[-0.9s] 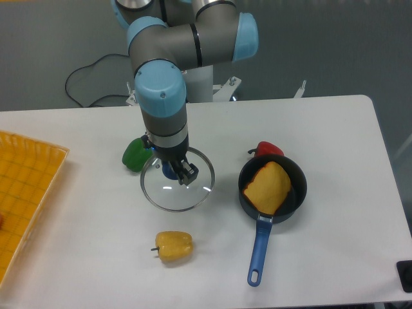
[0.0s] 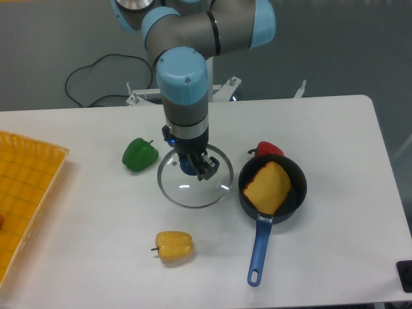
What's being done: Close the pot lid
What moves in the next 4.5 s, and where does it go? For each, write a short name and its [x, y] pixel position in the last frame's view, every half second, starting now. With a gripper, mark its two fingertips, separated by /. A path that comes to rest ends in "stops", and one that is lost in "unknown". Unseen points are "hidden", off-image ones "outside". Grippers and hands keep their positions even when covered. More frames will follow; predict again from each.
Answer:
glass pot lid with blue knob: [195, 176] [225, 176] [252, 178] [268, 184] [271, 185] stops
gripper: [195, 173]/[188, 166] [230, 166]/[223, 159] [255, 176]/[248, 169] [270, 182]/[263, 175] [273, 185]/[266, 178] [276, 183]/[269, 175] [277, 182]/[270, 174] [277, 183]/[269, 173] [283, 191]/[264, 167] [286, 191]/[264, 165]

